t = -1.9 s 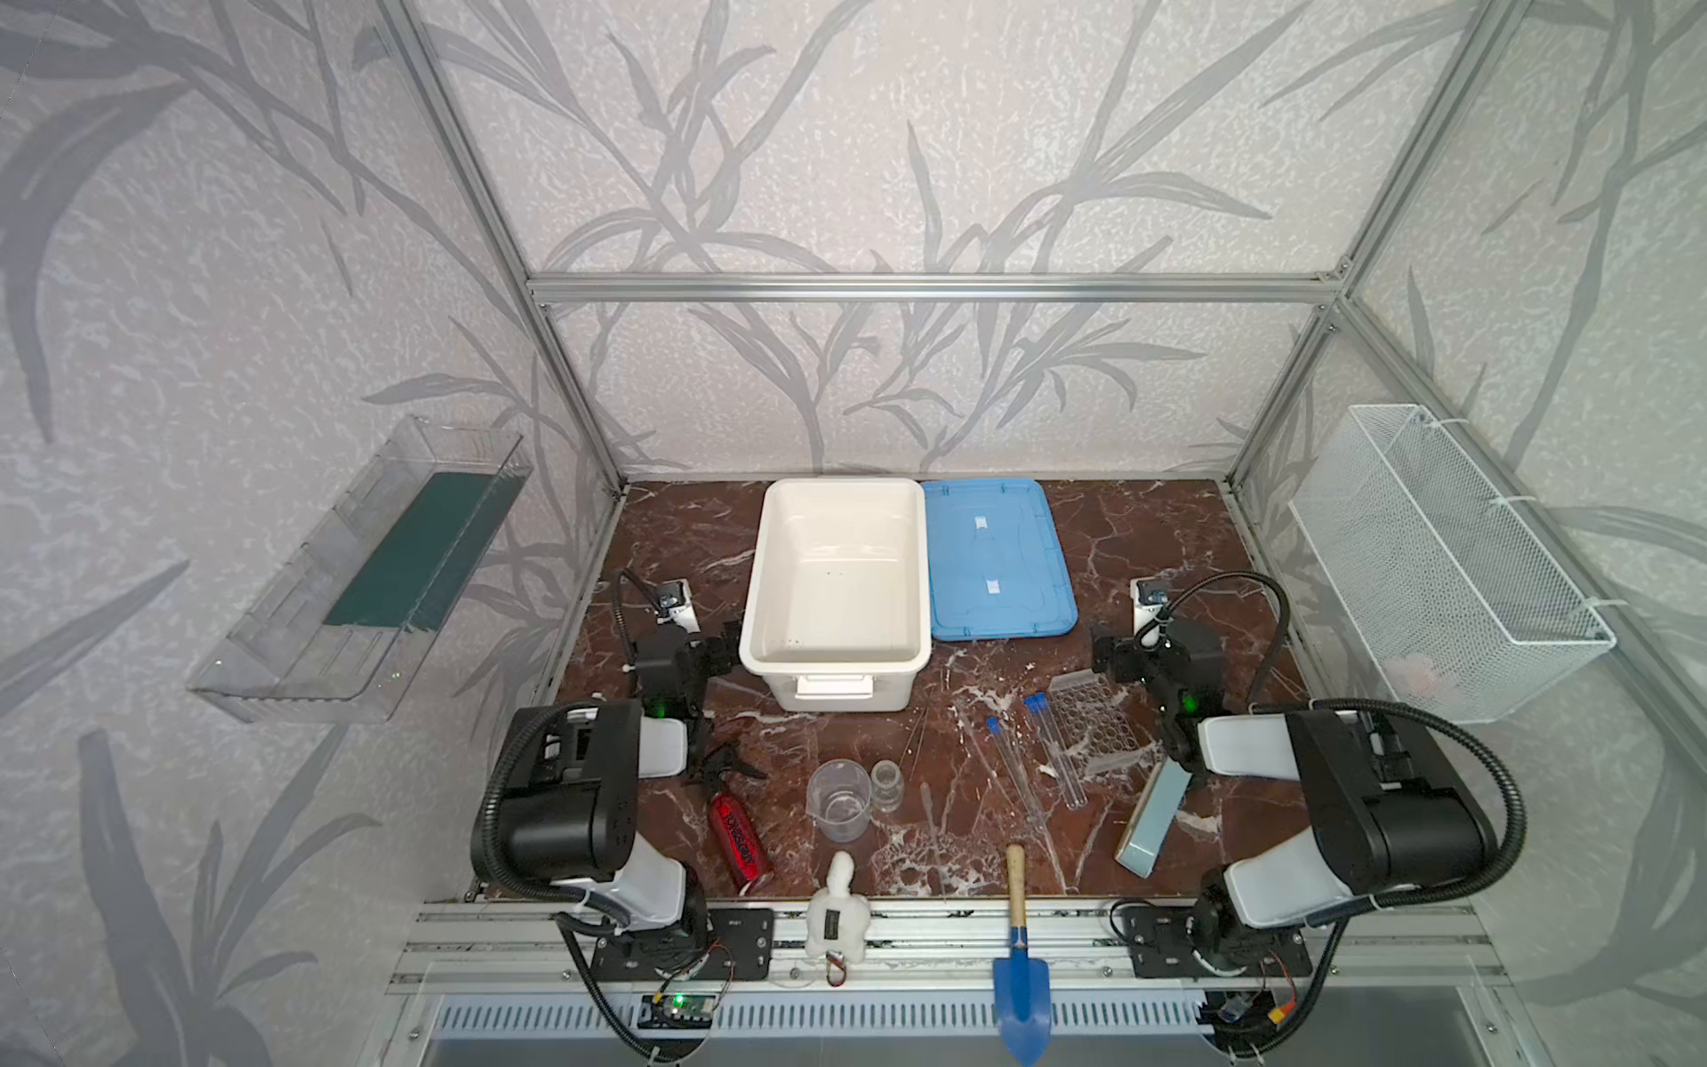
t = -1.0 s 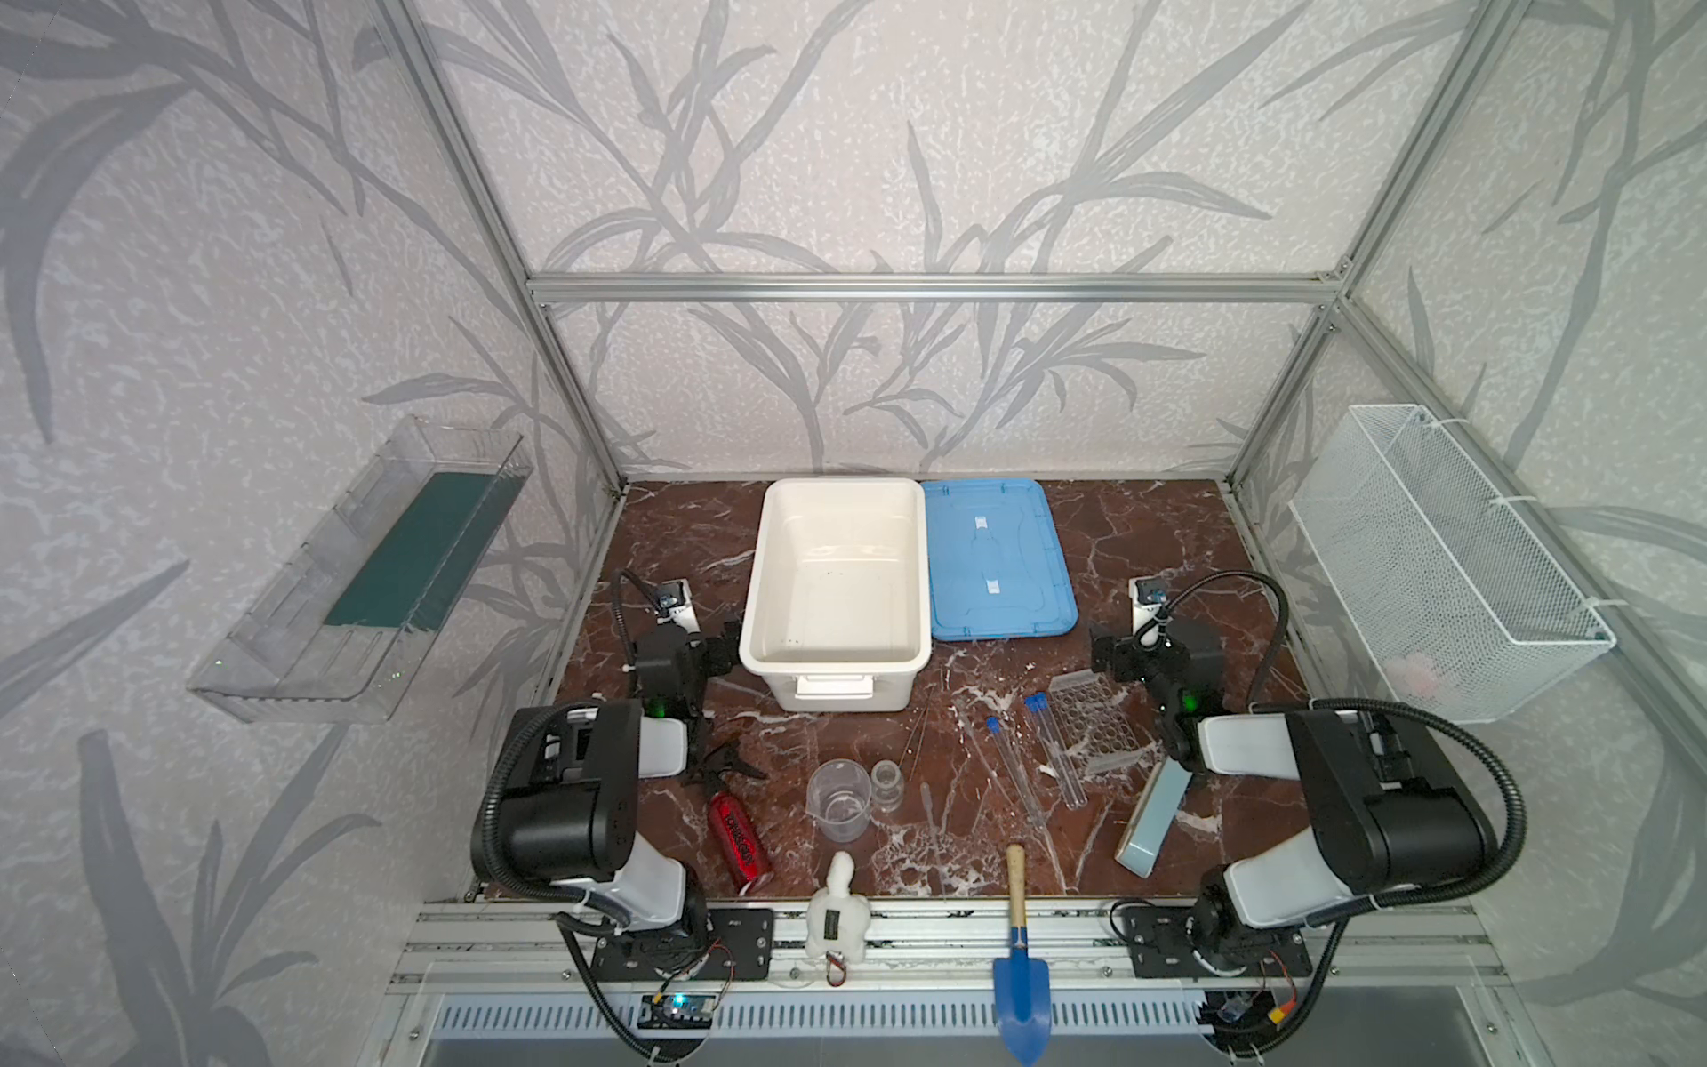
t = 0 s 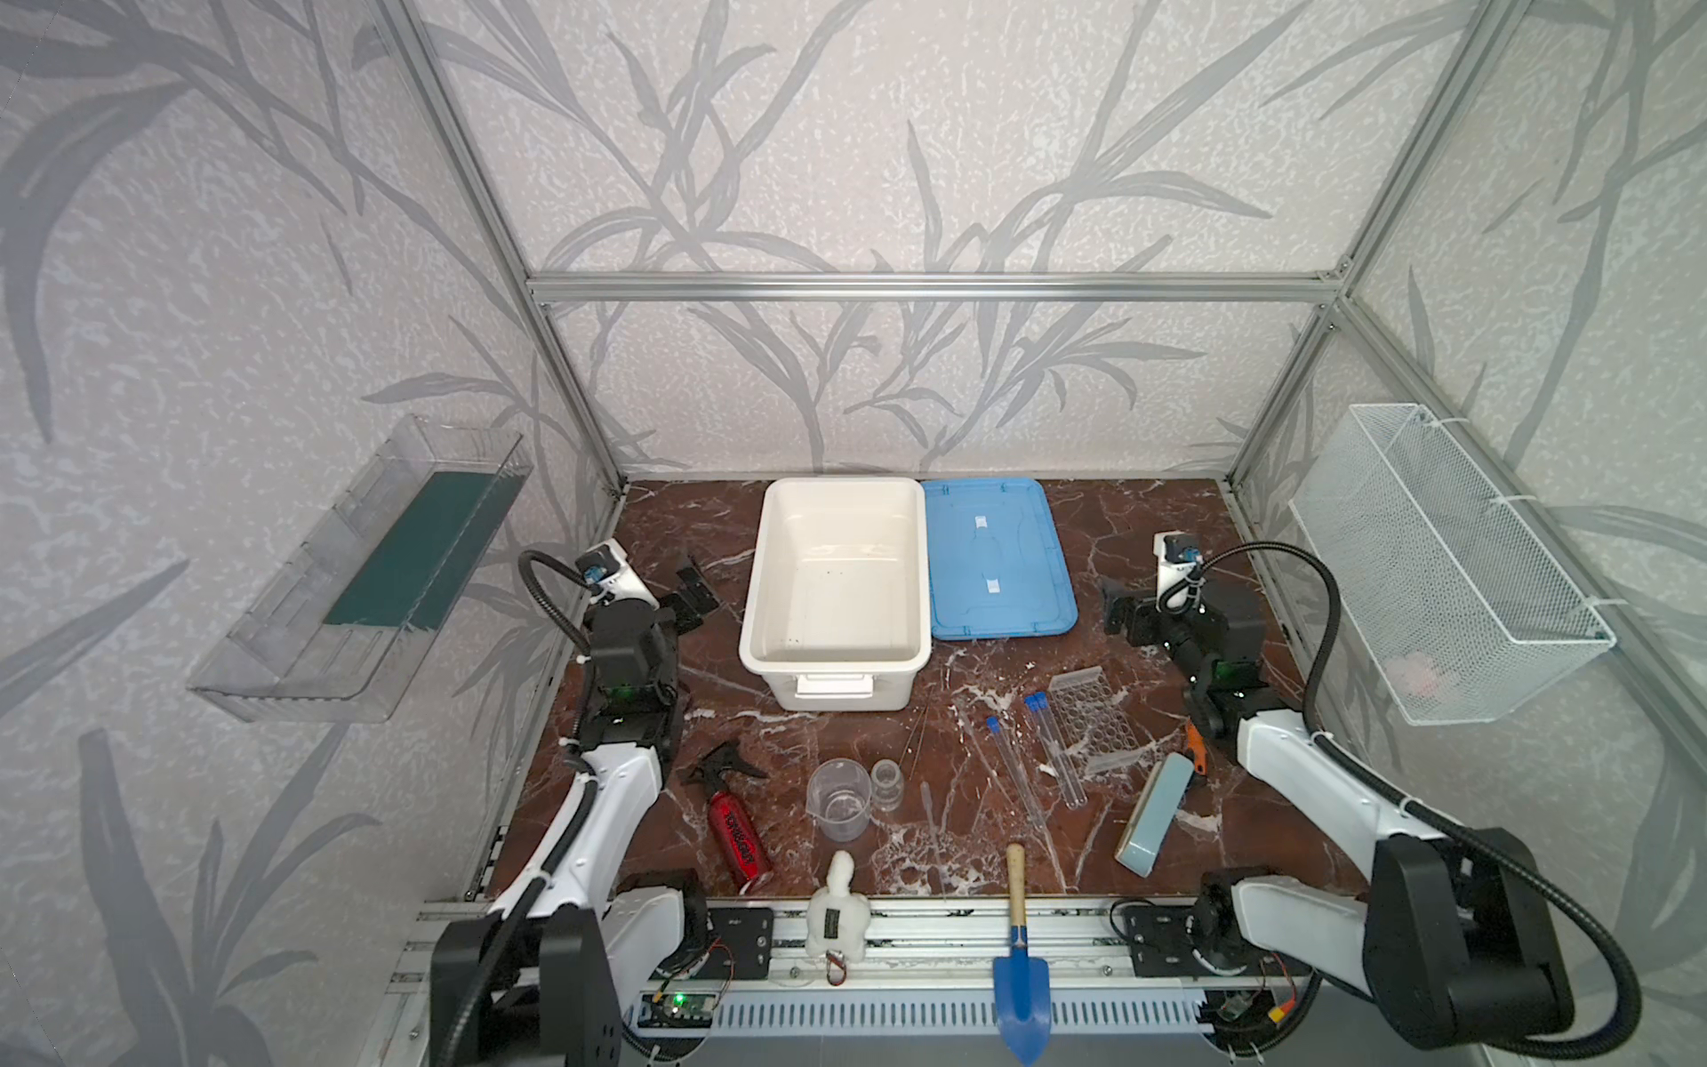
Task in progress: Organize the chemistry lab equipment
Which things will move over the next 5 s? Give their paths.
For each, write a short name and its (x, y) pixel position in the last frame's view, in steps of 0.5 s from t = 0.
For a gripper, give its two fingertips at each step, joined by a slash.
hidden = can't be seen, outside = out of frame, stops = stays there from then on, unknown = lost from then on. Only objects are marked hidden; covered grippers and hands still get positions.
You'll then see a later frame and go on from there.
robot's left gripper: (624, 583)/(688, 553) (756, 521)/(821, 497) (952, 627)/(1010, 624) (995, 715)/(1032, 713) (994, 739)/(1028, 741) (994, 746)/(1017, 748) (1006, 729)/(1018, 729) (990, 707)/(1020, 711) (990, 760)/(1014, 766) (983, 779)/(1001, 785) (984, 775)/(997, 780)
robot's right gripper: (1101, 581)/(1169, 573) (1078, 576)/(1138, 574) (1073, 610)/(1133, 612) (1088, 630)/(1152, 635) (1095, 642)/(1159, 647) stops

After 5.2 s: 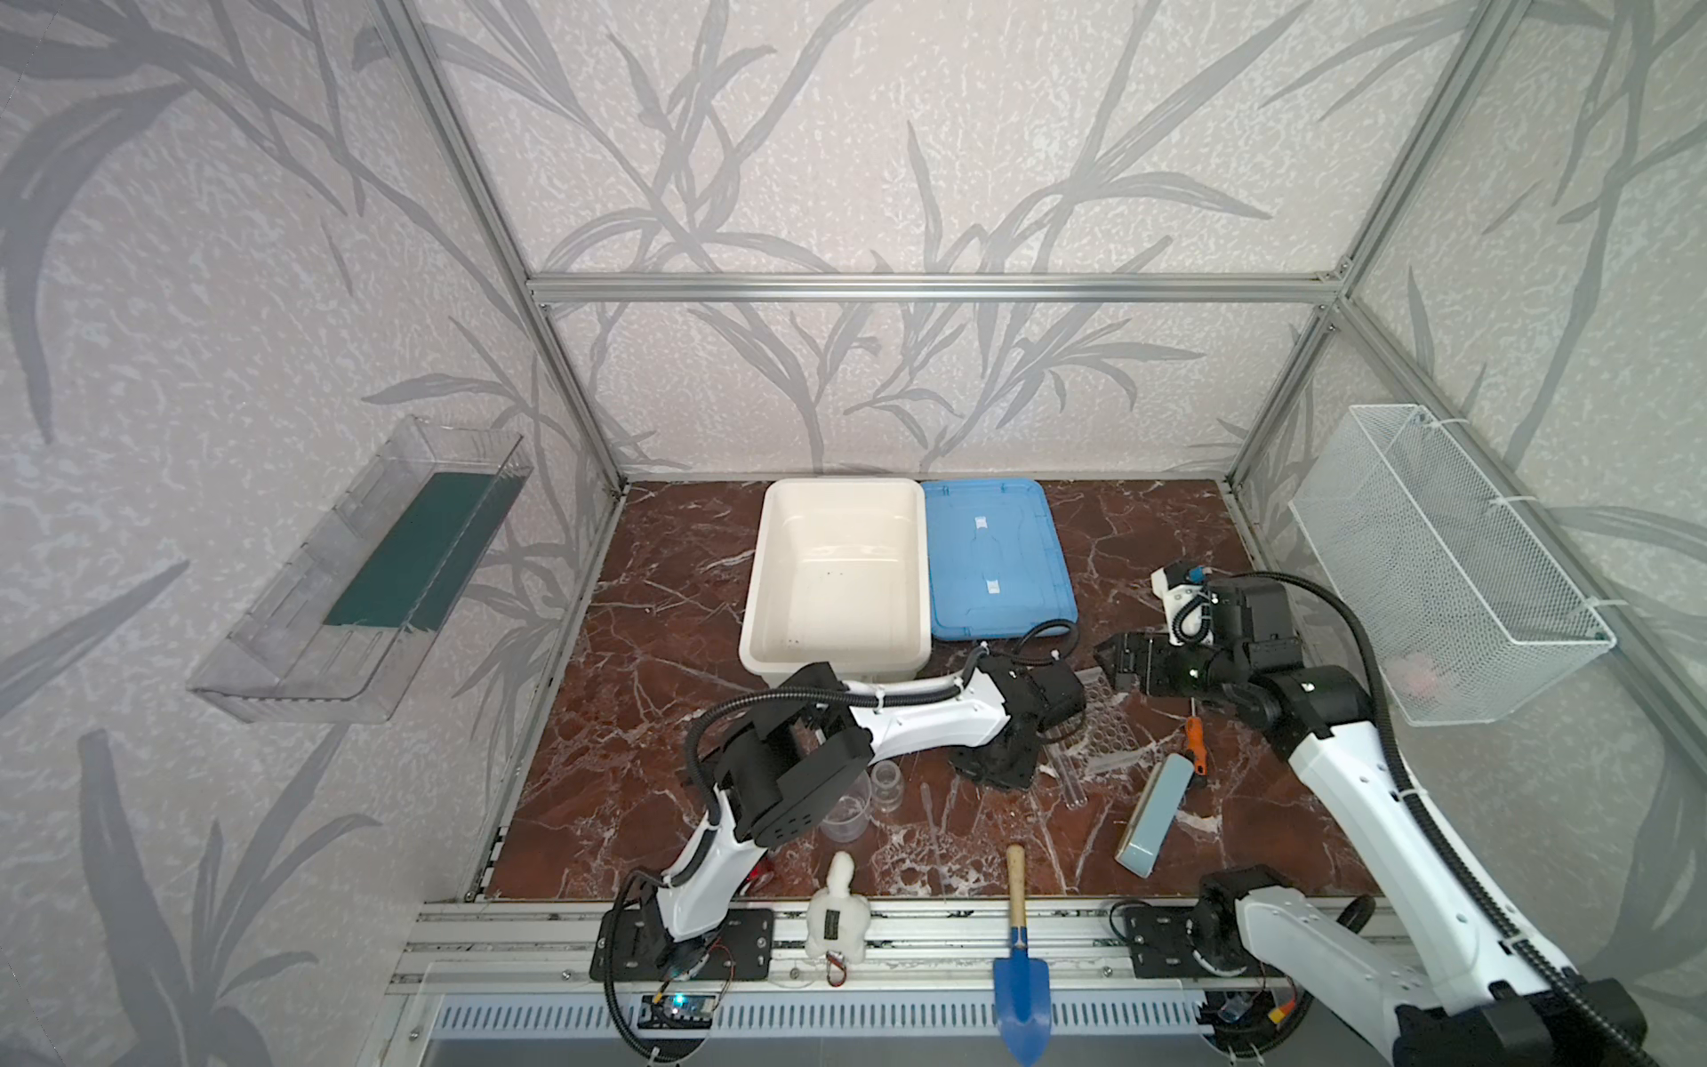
blue-capped test tube: (1014, 771) (1019, 691) (1022, 688) (1025, 686) (1027, 686) (1030, 686) hidden hidden hidden (1112, 648) (1112, 659)
robot's left gripper: (985, 775)/(996, 779) (980, 762)/(987, 764) (1006, 734)/(1012, 738) (1014, 732)/(1020, 735) (1016, 732)/(1023, 735) (1016, 732)/(1024, 736) (998, 687)/(1062, 712) (1091, 527)/(1169, 512) (1032, 605)/(1101, 582) (1016, 615)/(1086, 597) (1006, 627)/(1076, 611)
robot's right gripper: (1096, 652)/(1157, 654) (1082, 641)/(1136, 646) (1060, 629)/(1100, 632) (1030, 639)/(1055, 641) (1032, 637)/(1047, 639) (1034, 640)/(1044, 641) (1057, 636)/(1067, 636) (1118, 618)/(1131, 617) (1113, 597)/(1126, 595) (1113, 607)/(1128, 605) (1114, 622)/(1129, 621)

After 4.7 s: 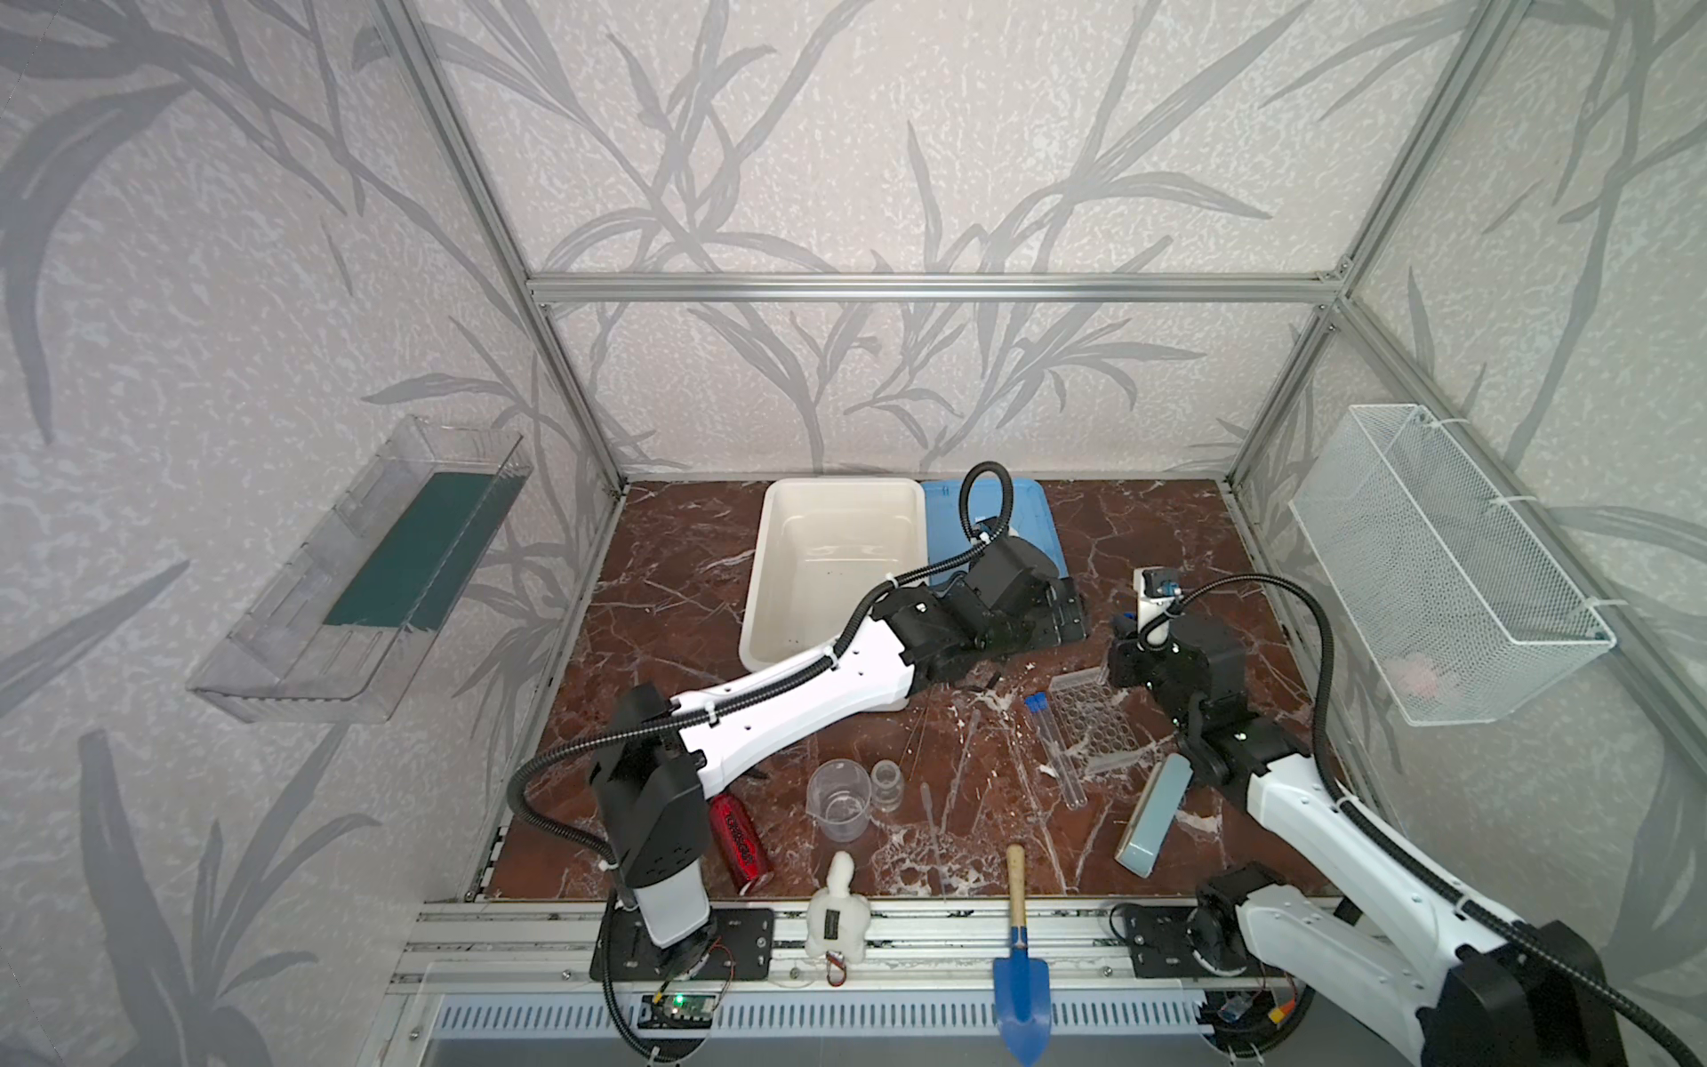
robot's left gripper: (1012, 622)/(1083, 605) (1000, 631)/(1070, 614) (985, 635)/(1055, 619) (992, 664)/(1055, 668) (990, 734)/(1046, 750) (1007, 742)/(1054, 751) (1017, 740)/(1054, 746) (1011, 740)/(1033, 745) (1000, 736)/(1012, 740) (988, 710)/(1011, 716) (977, 763)/(998, 770)
robot's right gripper: (1114, 618)/(1129, 616) (1109, 635)/(1125, 634) (1093, 631)/(1127, 629) (1120, 610)/(1193, 619) (1140, 660)/(1214, 671) (1134, 684)/(1203, 689) stops

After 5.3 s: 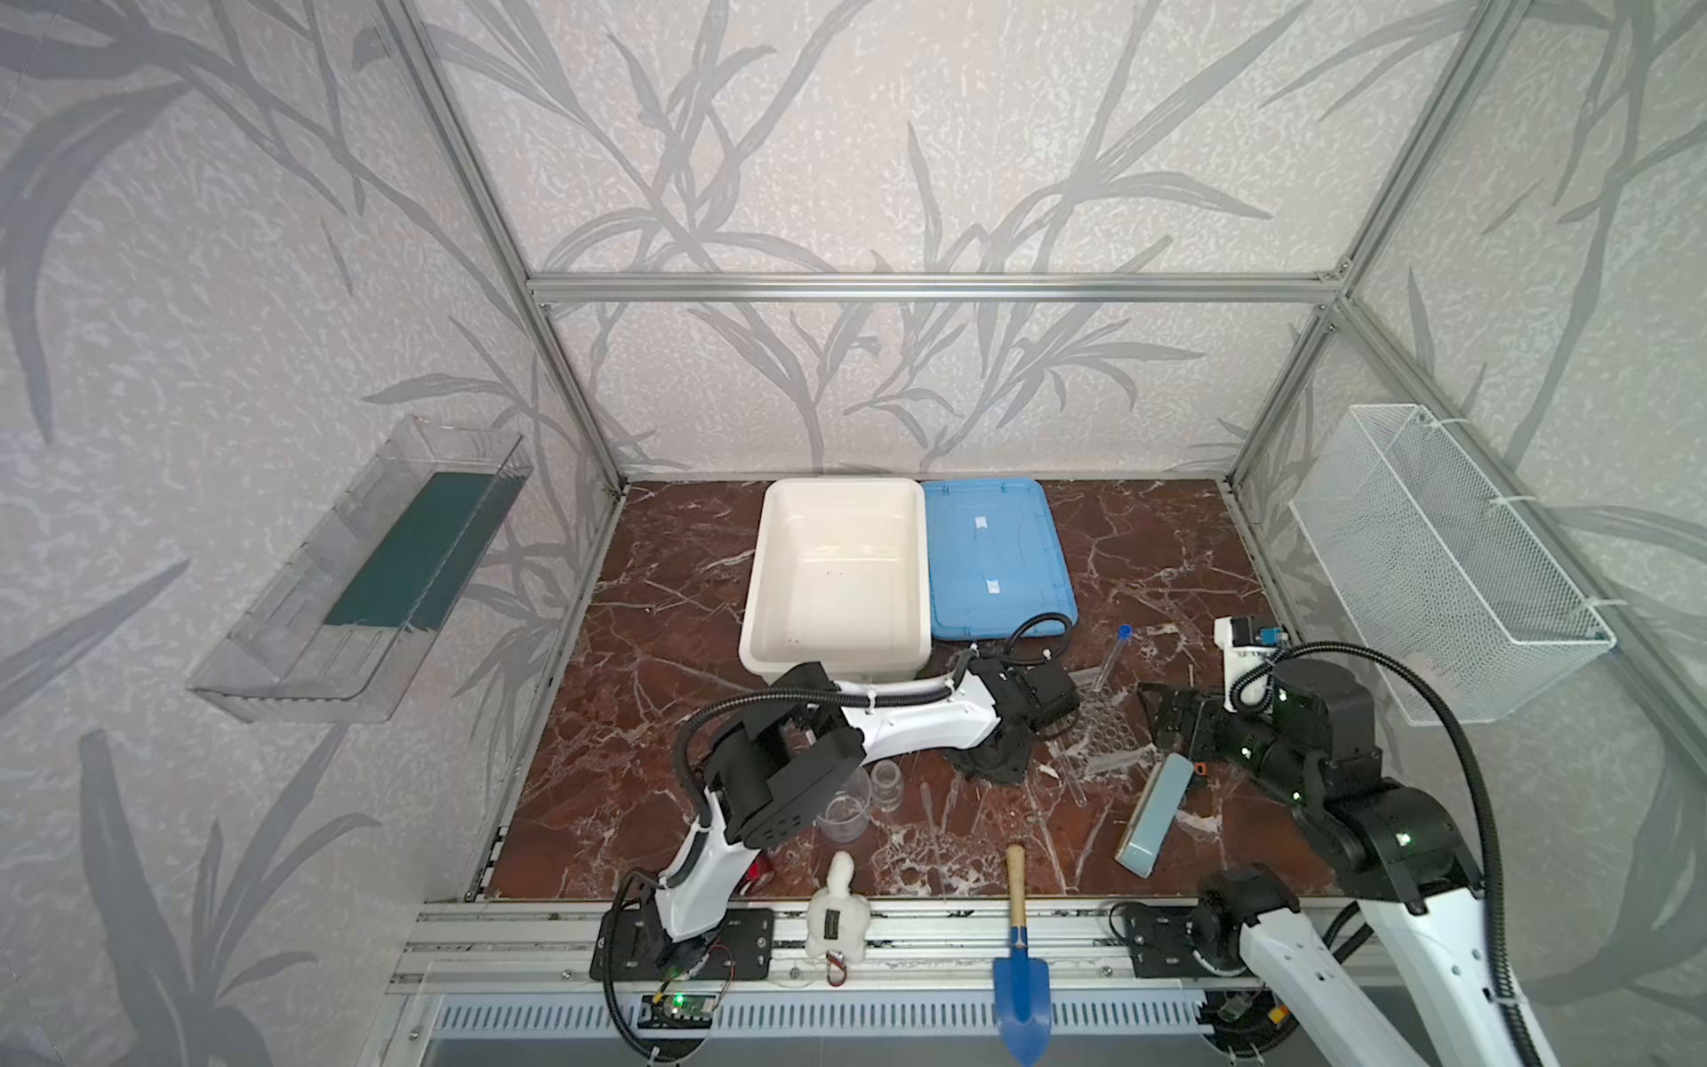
robot's right gripper: (1138, 688)/(1204, 691) (1133, 688)/(1198, 692) (1108, 687)/(1167, 691) (1108, 686)/(1167, 689) (1112, 686)/(1171, 688) (1113, 684)/(1172, 686) (1105, 684)/(1171, 688) (1077, 664)/(1117, 665) (1033, 649)/(1069, 652) (1024, 647)/(1045, 650) (1024, 651)/(1039, 653)

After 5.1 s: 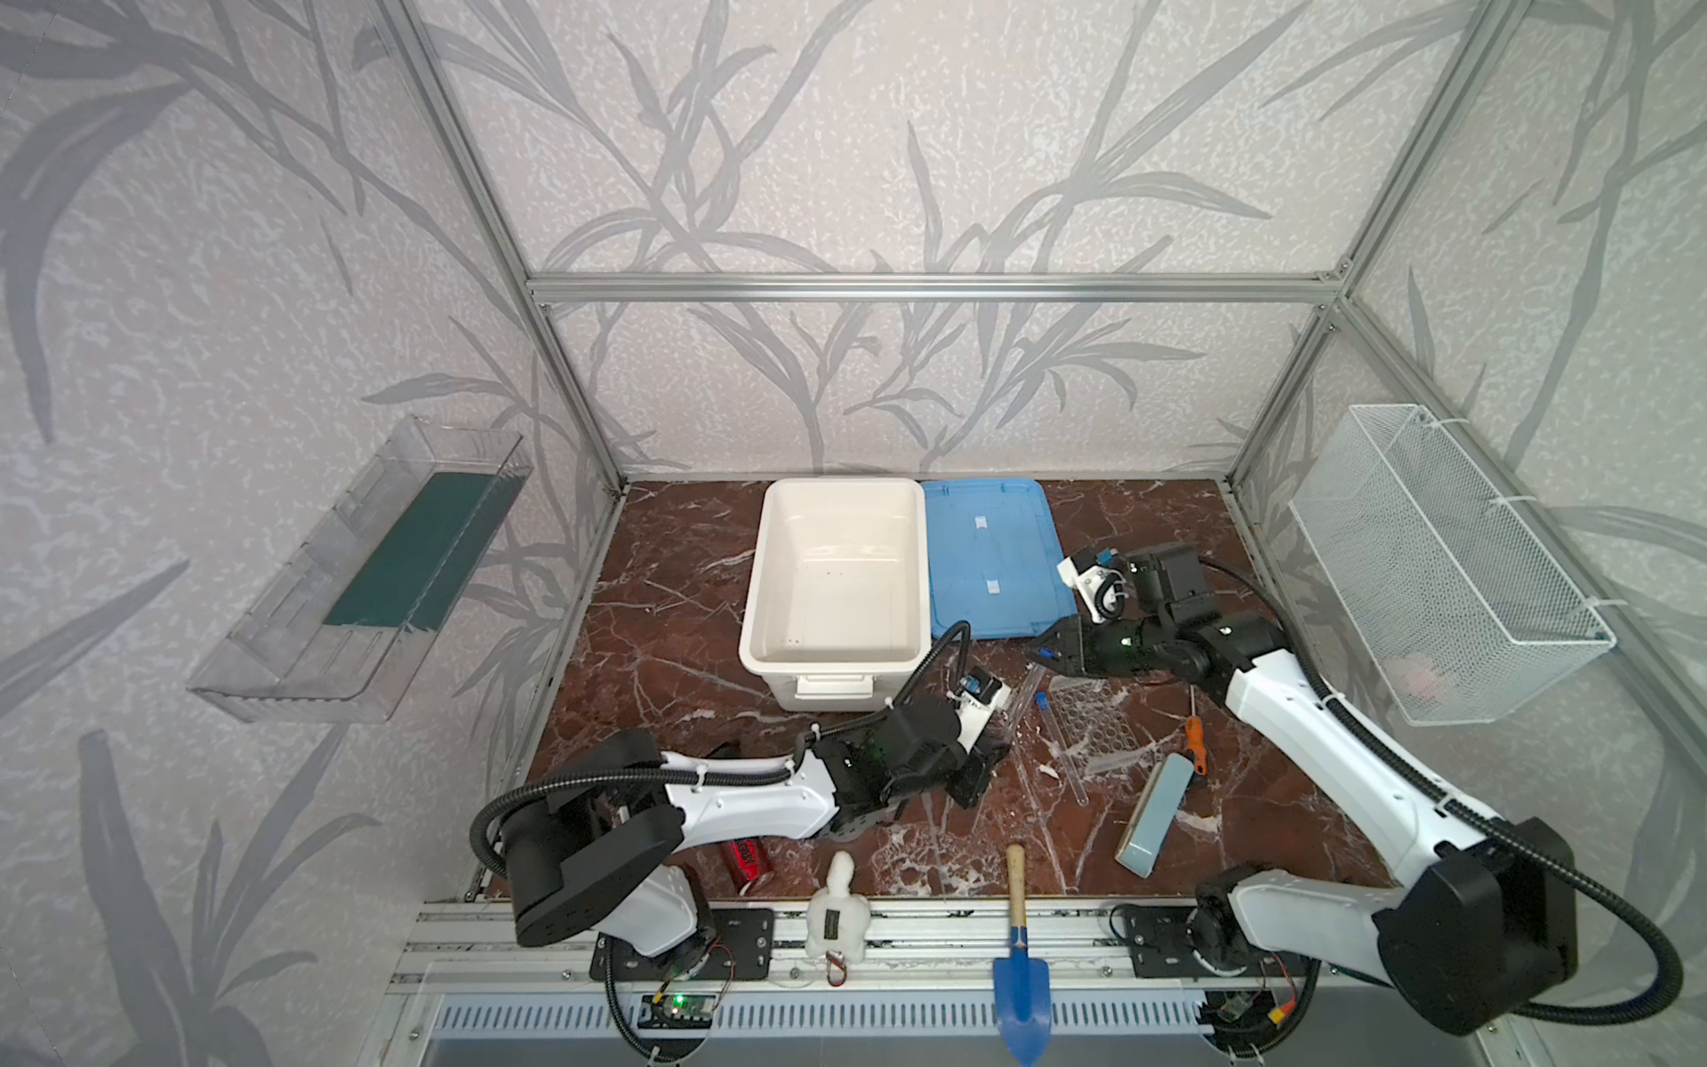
blue-capped test tube: (1021, 699) (1028, 697) (1051, 694) (1083, 686) hidden hidden hidden hidden hidden (1123, 688) (1123, 688)
robot's left gripper: (1001, 744)/(1007, 749) (1006, 742)/(1012, 747) (985, 723)/(1037, 768) (1032, 684)/(1093, 717) (1023, 721)/(1084, 750) (1033, 722)/(1091, 755) (1030, 724)/(1087, 757) (1027, 727)/(1083, 761) (1021, 725)/(1077, 758) (1021, 717)/(1073, 741) (1030, 719)/(1071, 733)
robot's right gripper: (1025, 651)/(1038, 653) (1025, 660)/(1037, 662) (1028, 659)/(1036, 660) (1113, 650)/(1125, 648) (1130, 641)/(1143, 641) (1128, 638)/(1141, 638) (1131, 645)/(1144, 645) (1134, 652)/(1147, 652) (1123, 660)/(1139, 660) (1120, 673)/(1181, 675) (1133, 690)/(1194, 693)

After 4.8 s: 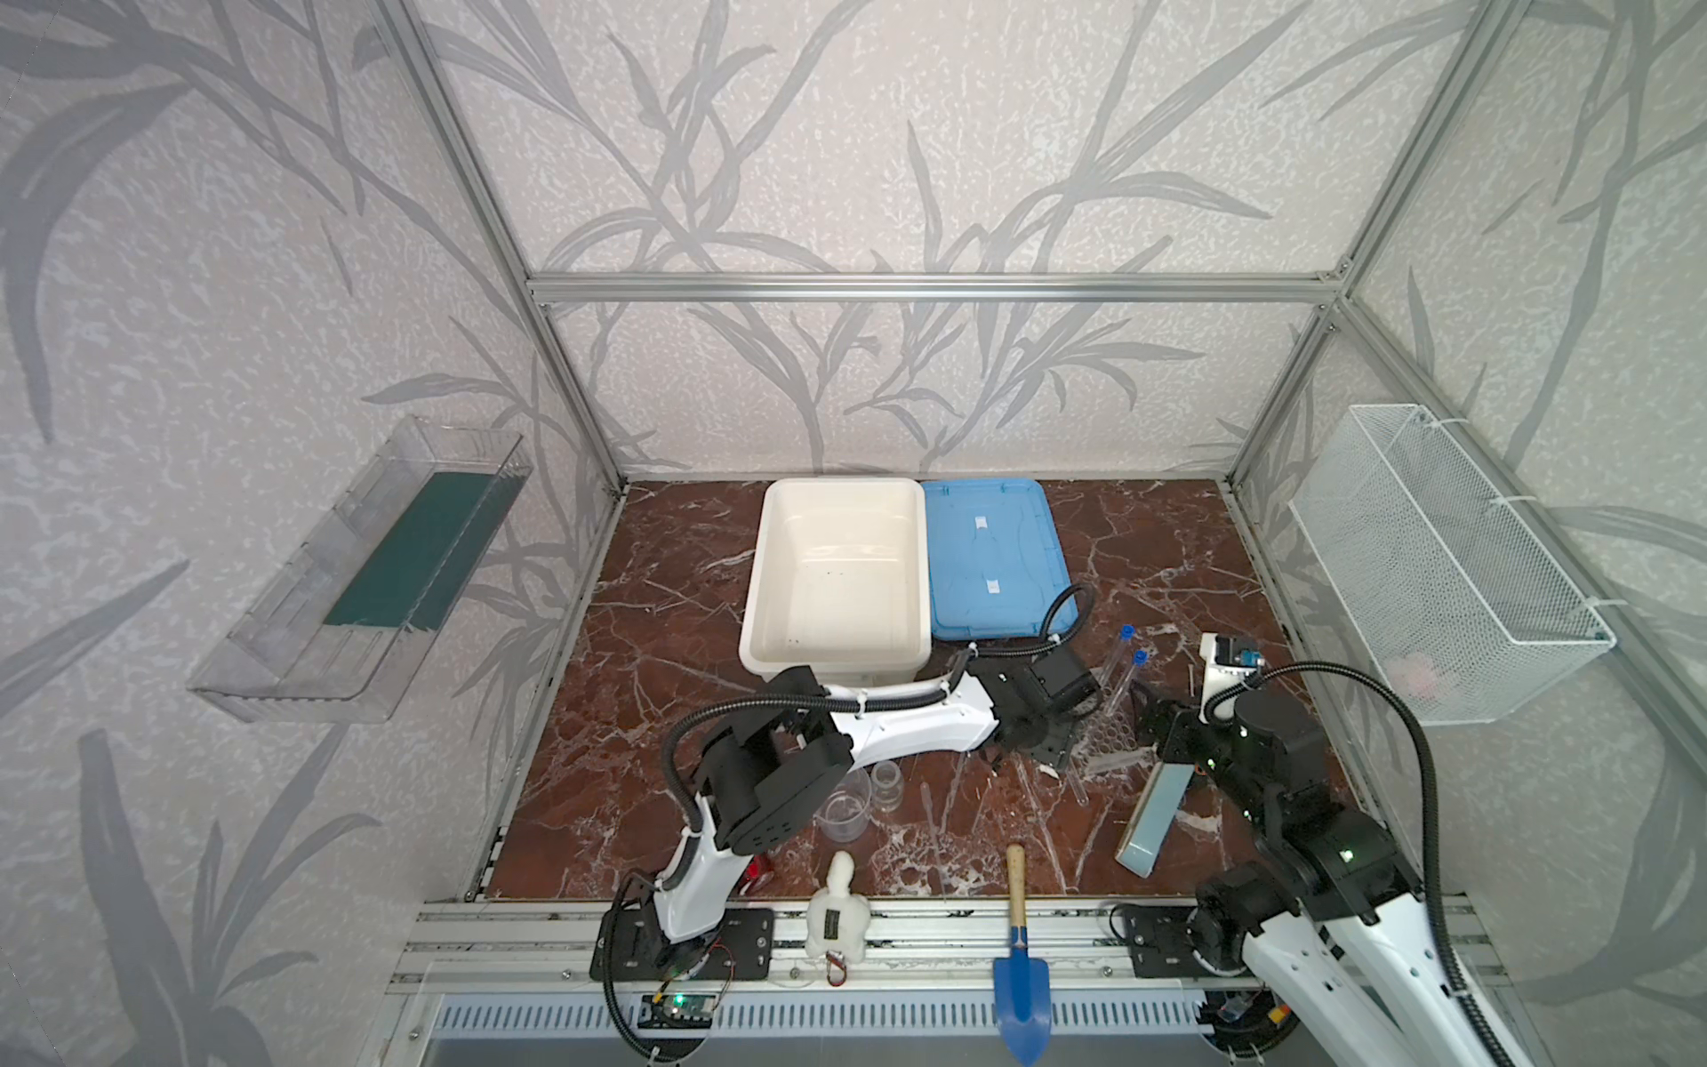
blue-capped test tube: (1062, 747) (1062, 747) (1062, 747) hidden hidden hidden hidden hidden (1027, 734) stops
robot's left gripper: (1016, 723)/(1063, 742) (1026, 726)/(1063, 738) (1012, 730)/(1028, 736) (987, 716)/(1009, 725) (979, 764)/(999, 774) (972, 780)/(988, 788) (971, 785)/(989, 793) (975, 791)/(984, 795) (978, 780)/(985, 785) (1003, 780)/(1010, 787) (1004, 772)/(1011, 778)
robot's right gripper: (1133, 684)/(1194, 689) (1132, 692)/(1193, 695) (1131, 693)/(1190, 695) (1130, 693)/(1188, 695) (1125, 696)/(1187, 699) (1122, 697)/(1184, 701) (1123, 696)/(1185, 700) (1112, 697)/(1171, 699) (1089, 670)/(1141, 675) (1055, 647)/(1098, 656) (1036, 670)/(1062, 679)

